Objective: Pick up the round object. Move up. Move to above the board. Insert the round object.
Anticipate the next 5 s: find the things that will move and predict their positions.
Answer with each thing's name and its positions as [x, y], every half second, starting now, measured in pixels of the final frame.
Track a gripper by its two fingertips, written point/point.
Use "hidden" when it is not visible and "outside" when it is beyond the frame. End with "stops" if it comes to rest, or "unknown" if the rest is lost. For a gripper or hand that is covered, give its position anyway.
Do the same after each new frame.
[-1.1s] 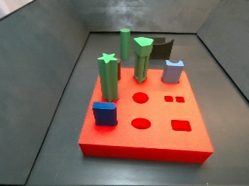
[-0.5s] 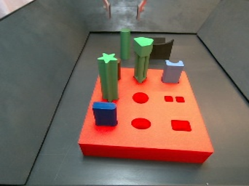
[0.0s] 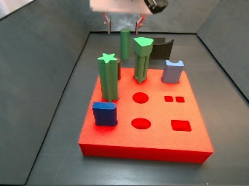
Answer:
green cylinder: [125, 44] [123, 44] [121, 44] [120, 43] [121, 42] [122, 37] [124, 21] [130, 6] [133, 1] hidden hidden
gripper: [136, 35]/[112, 34] [135, 41]/[111, 40] [133, 45]/[110, 44] [126, 45]/[116, 44] [127, 45]/[117, 44] [128, 39]/[117, 39] [131, 23]/[120, 23] outside outside outside outside

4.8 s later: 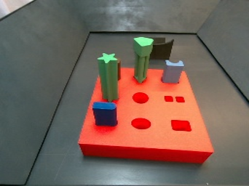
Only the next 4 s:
green cylinder: hidden hidden hidden [141, 4] [151, 34] [150, 58] [150, 74] [149, 75] [139, 78]
gripper: outside outside outside outside [165, 35]/[144, 33] [157, 67]/[137, 65] [159, 77]/[142, 75] [158, 80]/[141, 76] [148, 82]/[131, 78]

